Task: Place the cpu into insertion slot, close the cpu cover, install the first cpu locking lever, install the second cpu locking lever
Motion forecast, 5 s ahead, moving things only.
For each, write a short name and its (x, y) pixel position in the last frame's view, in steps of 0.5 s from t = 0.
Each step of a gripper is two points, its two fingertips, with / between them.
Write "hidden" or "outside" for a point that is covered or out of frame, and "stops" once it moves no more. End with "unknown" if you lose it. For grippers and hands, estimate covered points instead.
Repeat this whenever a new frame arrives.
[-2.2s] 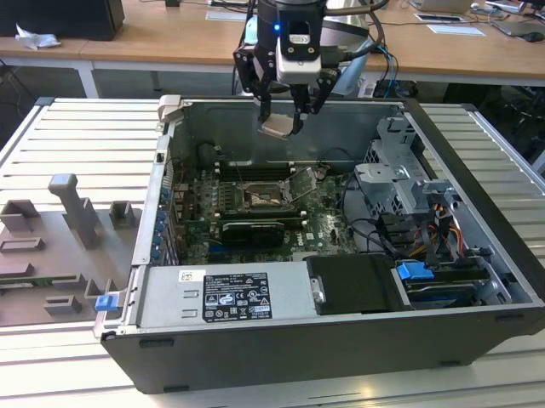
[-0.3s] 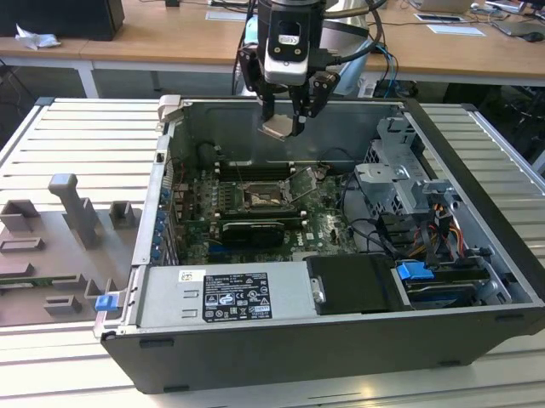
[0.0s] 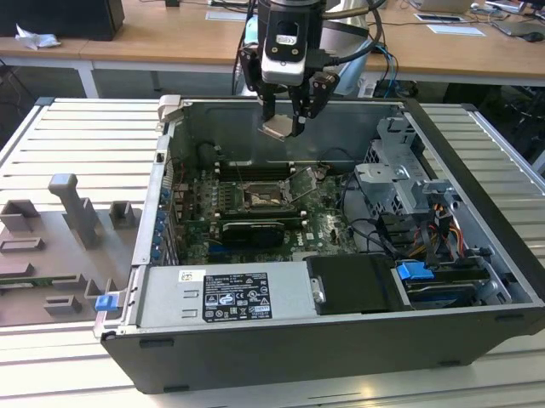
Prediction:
silver CPU chip: (278, 127) (278, 128) (278, 128) (279, 129) (279, 131) (279, 132) (279, 133) (279, 135) (279, 136) stops
gripper: (295, 135)/(270, 123) (295, 135)/(271, 123) (295, 136)/(271, 123) (295, 137)/(272, 124) (294, 138)/(273, 124) (294, 140)/(275, 125) (294, 142)/(276, 126) (293, 144)/(277, 128) (293, 146)/(277, 129) stops

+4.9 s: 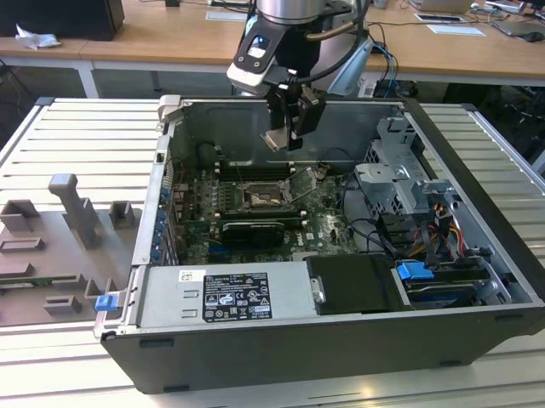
silver CPU chip: (279, 139) (279, 144) (279, 149) (279, 154) (279, 159) (275, 163) (268, 167) (268, 171) (267, 174) (266, 177) (266, 180)
gripper: (292, 149)/(278, 132) (291, 153)/(280, 136) (289, 161)/(280, 143) (288, 166)/(280, 148) (287, 172)/(281, 153) (281, 176)/(277, 158) (275, 179)/(271, 160) (274, 182)/(270, 164) (273, 187)/(269, 169) (273, 191)/(269, 173) (272, 194)/(268, 176)

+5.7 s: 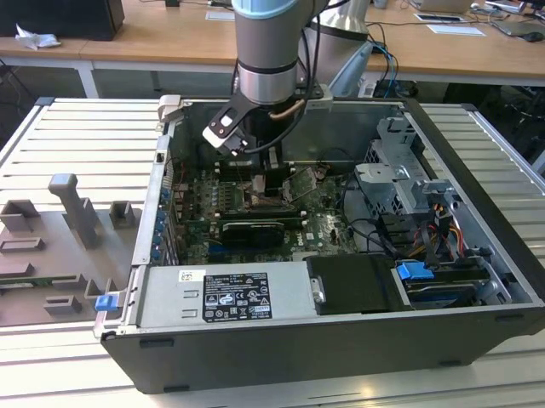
silver CPU chip: (266, 184) (265, 185) (265, 186) (264, 188) (264, 189) (263, 191) stops
gripper: (271, 196)/(268, 178) (271, 197)/(267, 179) (269, 199)/(266, 181) (269, 200)/(266, 182) (268, 202)/(265, 184) (267, 204)/(265, 186) stops

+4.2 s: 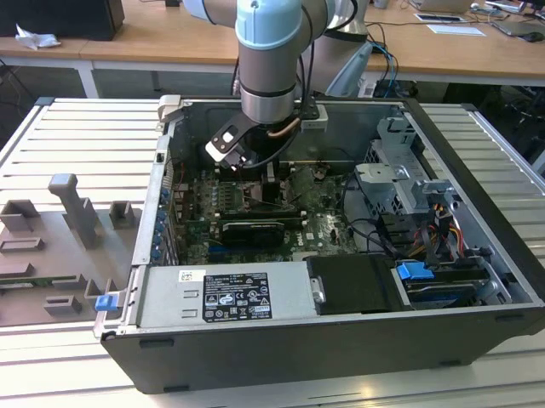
gripper: (269, 205)/(267, 188) (269, 206)/(267, 189) (269, 206)/(267, 189) (269, 207)/(267, 187) (269, 206)/(267, 186) (269, 206)/(267, 186) (269, 204)/(267, 183) (269, 199)/(268, 189) (269, 193)/(269, 192) stops

